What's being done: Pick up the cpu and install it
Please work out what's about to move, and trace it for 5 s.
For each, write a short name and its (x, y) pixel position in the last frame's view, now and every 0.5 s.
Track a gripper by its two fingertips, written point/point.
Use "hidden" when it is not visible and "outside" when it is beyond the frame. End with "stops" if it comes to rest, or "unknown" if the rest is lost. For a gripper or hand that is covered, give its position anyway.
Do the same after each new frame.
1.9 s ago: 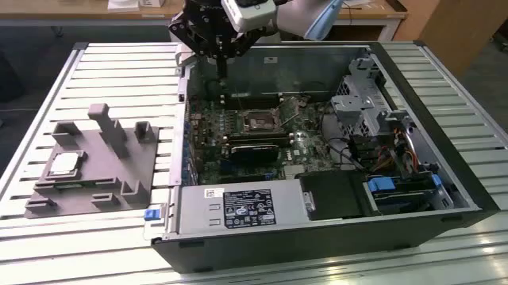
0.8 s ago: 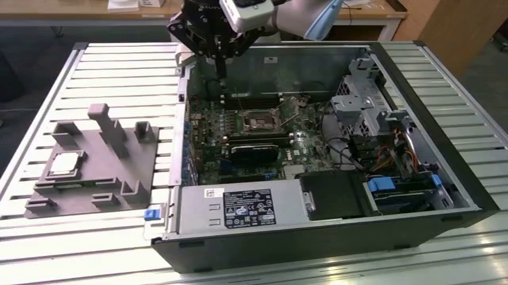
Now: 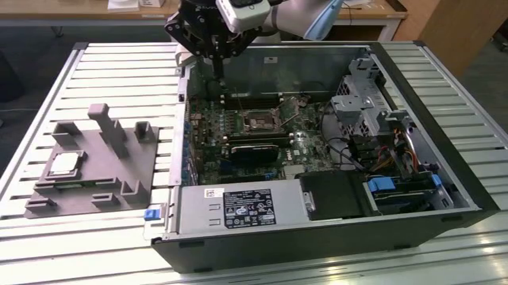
gripper: (221, 85)/(220, 85) (219, 85)/(219, 85) (218, 86)/(218, 86) (217, 86)/(216, 86) (215, 86)/(215, 86) (214, 86)/(213, 86) (212, 86)/(212, 86) (209, 87)/(209, 87) (203, 87)/(203, 87) (195, 87)/(194, 87) (186, 87)/(186, 87)

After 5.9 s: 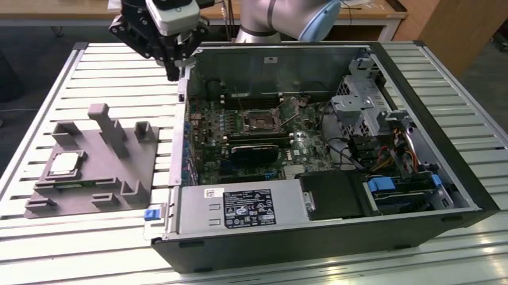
gripper: (177, 88)/(177, 88) (174, 88)/(173, 88) (170, 88)/(170, 88) (167, 89)/(166, 89) (164, 89)/(163, 89) (161, 89)/(161, 89) (159, 90)/(158, 90) (156, 90)/(156, 90) (154, 90)/(154, 90) (152, 91)/(152, 91) (150, 91)/(150, 91)

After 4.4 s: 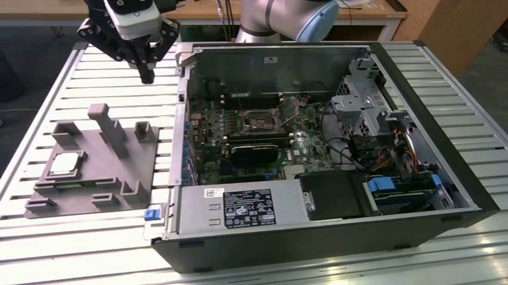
gripper: (153, 91)/(152, 91) (150, 91)/(150, 91) (148, 91)/(148, 91) (146, 92)/(145, 92) (143, 92)/(143, 92) (141, 92)/(140, 92) (138, 93)/(138, 93) (136, 93)/(136, 93) (134, 93)/(134, 93) stops

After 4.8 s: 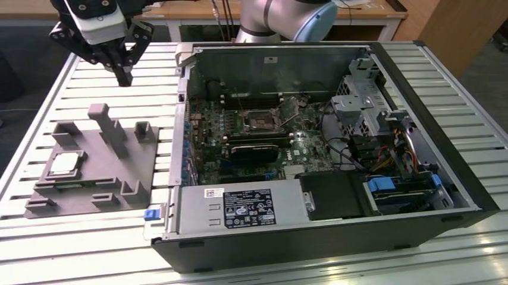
gripper: (131, 94)/(130, 94) (129, 94)/(128, 94) (127, 94)/(127, 94) (125, 95)/(124, 95) (123, 95)/(122, 95) (121, 95)/(120, 95) (117, 96)/(117, 96) (111, 96)/(111, 96) (105, 97)/(104, 97) (99, 97)/(98, 97) (94, 98)/(94, 98)

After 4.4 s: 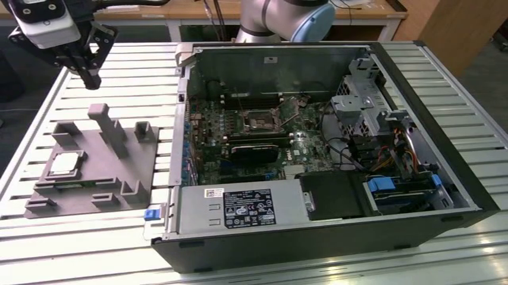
gripper: (100, 97)/(99, 97) (95, 98)/(95, 98) (89, 98)/(89, 98) (77, 99)/(76, 99) (62, 100)/(62, 100) (48, 102)/(47, 102) (32, 103)/(32, 103) (16, 104)/(16, 104) (4, 105)/(3, 105) stops

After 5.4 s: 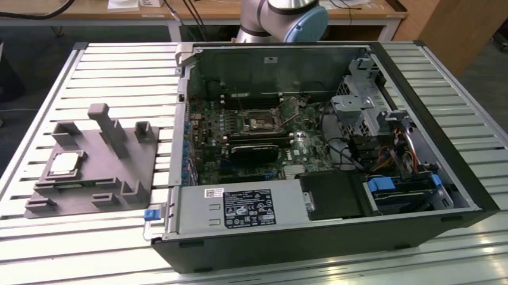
gripper: (2, 107)/(2, 107) (4, 109)/(3, 109) (7, 112)/(6, 112) (10, 116)/(10, 116) (14, 120)/(13, 120) (22, 124)/(12, 124) (31, 126)/(7, 126) (38, 128)/(3, 129) (44, 130)/outside (49, 132)/outside (53, 135)/(3, 137)

